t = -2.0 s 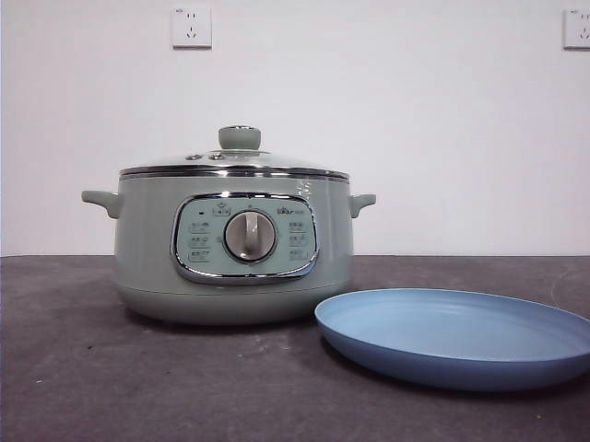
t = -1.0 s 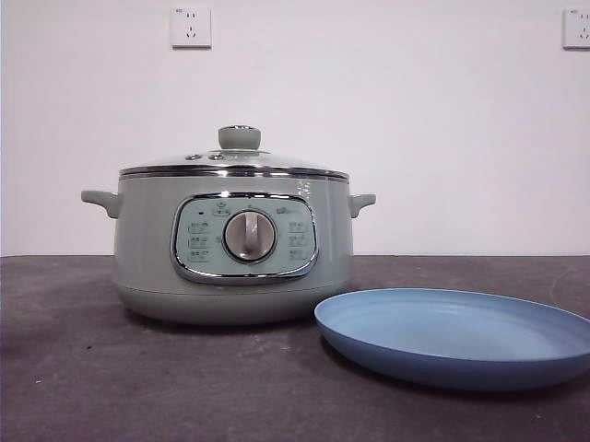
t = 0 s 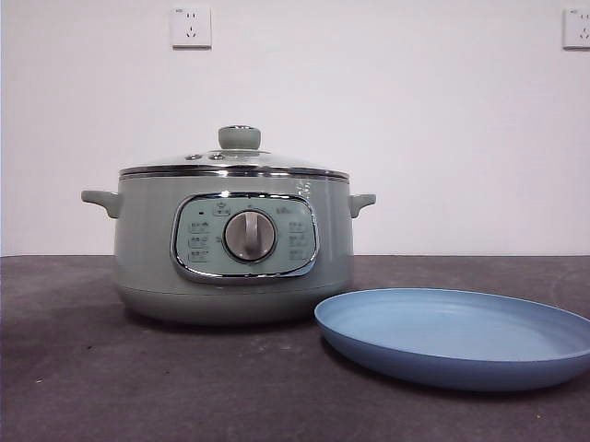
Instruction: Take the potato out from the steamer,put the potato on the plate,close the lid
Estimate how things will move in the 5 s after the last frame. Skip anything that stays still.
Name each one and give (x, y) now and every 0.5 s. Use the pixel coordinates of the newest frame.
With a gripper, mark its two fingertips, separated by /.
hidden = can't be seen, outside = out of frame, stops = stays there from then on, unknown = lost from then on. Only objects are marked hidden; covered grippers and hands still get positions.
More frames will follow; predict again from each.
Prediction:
glass lid with knob: (234, 159) (234, 159) (234, 159) (234, 159) (234, 159) (234, 159) (234, 158) (234, 155) (186, 81) (117, 13) hidden
left gripper: outside outside outside outside (184, 75)/(232, 42) (221, 138)/(274, 123) (224, 144)/(279, 136) (223, 138)/(268, 135) (173, 53)/(222, 51) outside outside
right gripper: outside outside outside outside outside outside outside outside (525, 0)/(572, 51) (406, 0)/(466, 63) (269, 41)/(341, 96)

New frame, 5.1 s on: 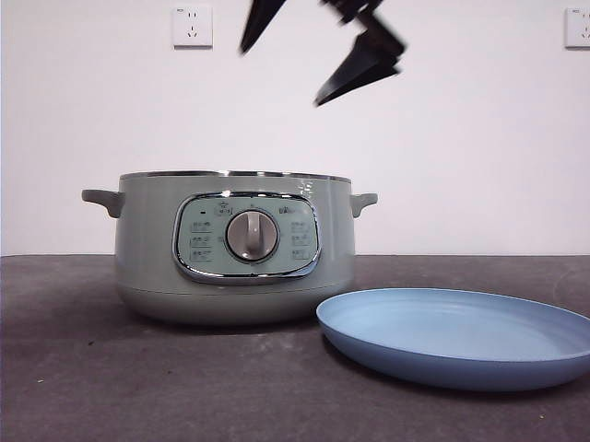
orange-brown potato: hidden hidden hidden hidden (312, 100) (430, 8) (465, 130) (467, 274) (467, 303) (467, 309) (467, 310)
right gripper: (242, 52)/(316, 104) (193, 179)/(270, 183) (199, 230)/(270, 226) (215, 196)/(265, 197) outside outside (417, 120)/(489, 95) (419, 252)/(485, 238) (419, 282)/(492, 274) (412, 285)/(503, 286) (417, 196)/(513, 210)

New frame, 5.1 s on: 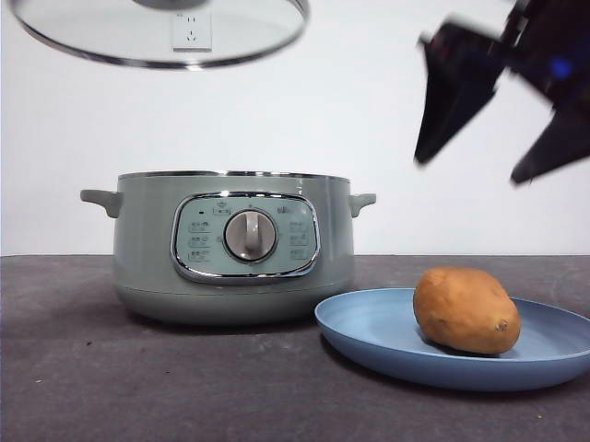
glass lid with knob: (159, 21) (219, 97) (235, 149) (232, 156) stops
left gripper: outside (204, 68)/(251, 68) (224, 128)/(264, 127) (221, 142)/(263, 141) (189, 74)/(233, 71) (156, 6)/(203, 0) outside outside outside outside outside
right gripper: (419, 163)/(515, 181) (478, 0)/(572, 39) outside outside outside outside outside outside outside outside outside

